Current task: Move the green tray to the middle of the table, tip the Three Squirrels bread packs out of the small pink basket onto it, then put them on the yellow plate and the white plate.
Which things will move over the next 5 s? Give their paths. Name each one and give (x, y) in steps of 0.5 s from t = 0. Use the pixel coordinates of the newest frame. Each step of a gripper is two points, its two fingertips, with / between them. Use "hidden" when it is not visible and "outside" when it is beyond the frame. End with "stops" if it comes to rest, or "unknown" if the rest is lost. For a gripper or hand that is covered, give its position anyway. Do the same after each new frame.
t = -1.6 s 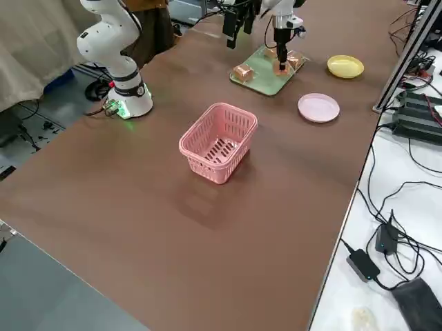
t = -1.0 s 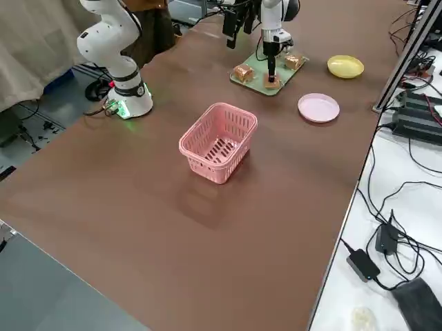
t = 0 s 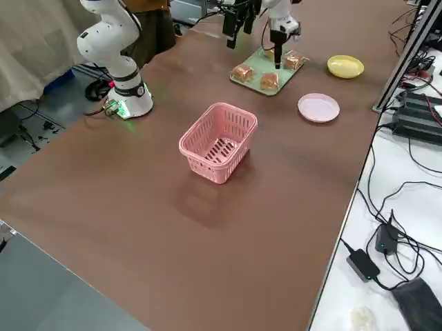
wrapped bread pack: (269, 81) (269, 81) (269, 81) (269, 81) (269, 81) (269, 81) (269, 81) (269, 81) (269, 81) (269, 81) (284, 83)
robot's left gripper: (277, 69)/(278, 59) (308, 34)/(309, 24) outside outside outside (330, 4)/outside (314, 26)/(322, 21) (301, 49)/(309, 42) (288, 59)/(297, 52) stops
robot's right gripper: (231, 47)/(246, 33) (234, 45)/(249, 30) (236, 44)/(250, 29) (263, 41)/(273, 27) (283, 58)/(289, 45) (284, 67)/(288, 55) (273, 72)/(278, 61) (271, 79)/(275, 68) (269, 84)/(273, 74) (269, 85)/(272, 77) (271, 83)/(273, 77)

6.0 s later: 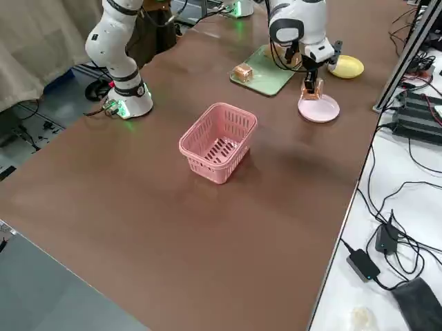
wrapped bread pack: (312, 89) (322, 91) (326, 95) (324, 101) stops
wrapped bread pack: (294, 59) hidden hidden (341, 47) (351, 53) (353, 60) (350, 66) stops
robot's left gripper: (288, 64)/(295, 58) (294, 58)/(300, 53) (323, 41)/(327, 36) (338, 48)/(341, 44) (350, 54)/(352, 50) (350, 62)/(353, 58) (347, 65)/(350, 59) (341, 57)/(346, 48) (306, 42)/(315, 35) (276, 45)/(287, 39) (270, 46)/(281, 40)
robot's right gripper: (311, 92)/(313, 85) (326, 94)/(328, 87) (327, 98)/(327, 91) (325, 102)/(325, 94) (323, 103)/(323, 91) (314, 88)/(319, 74) (291, 66)/(298, 55) (260, 63)/(270, 54) (244, 70)/(255, 63) (240, 70)/(252, 63) (240, 77)/(251, 69)

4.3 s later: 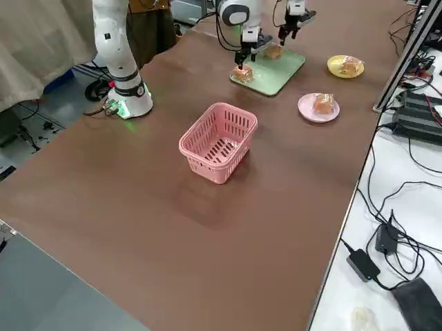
wrapped bread pack: (242, 72) (243, 73) (244, 73) (244, 72) (268, 72) (294, 74) (315, 81) (321, 85) (326, 90) (332, 95) (331, 95)
wrapped bread pack: (274, 51) (274, 51) (273, 52) (273, 52) hidden hidden (297, 41) (316, 45) (334, 49) (353, 52) (353, 54)
robot's left gripper: (283, 45)/(293, 38) (271, 46)/(282, 41) (266, 46)/(277, 41) (263, 56)/(274, 51) (265, 58)/(274, 55) (275, 54)/(280, 52) (295, 43)/(299, 40) (336, 33)/(339, 30) (349, 44)/(351, 42) (348, 58)/(351, 54) (348, 64)/(351, 61)
robot's right gripper: (242, 69)/(253, 62) (241, 73)/(252, 65) (239, 79)/(250, 71) (241, 78)/(249, 72) (261, 76)/(268, 70) (294, 75)/(300, 69) (311, 85)/(316, 79) (327, 85)/(331, 79) (329, 92)/(332, 85) (331, 98)/(334, 92) (330, 99)/(332, 92)

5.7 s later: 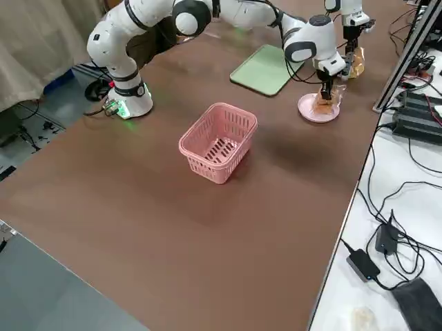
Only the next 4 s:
robot's left gripper: (350, 64)/(353, 60) (350, 64)/(353, 60) (352, 63)/(355, 58) (353, 62)/(356, 56) (356, 54)/(359, 47) (361, 18)/(365, 10) outside outside outside
robot's right gripper: (329, 99)/(331, 92) (325, 102)/(328, 91) (325, 103)/(328, 89) (327, 100)/(331, 85) (330, 87)/(334, 72) (307, 66)/(316, 51) (261, 45)/(276, 29) (227, 57)/(243, 43) (223, 62)/(239, 46)

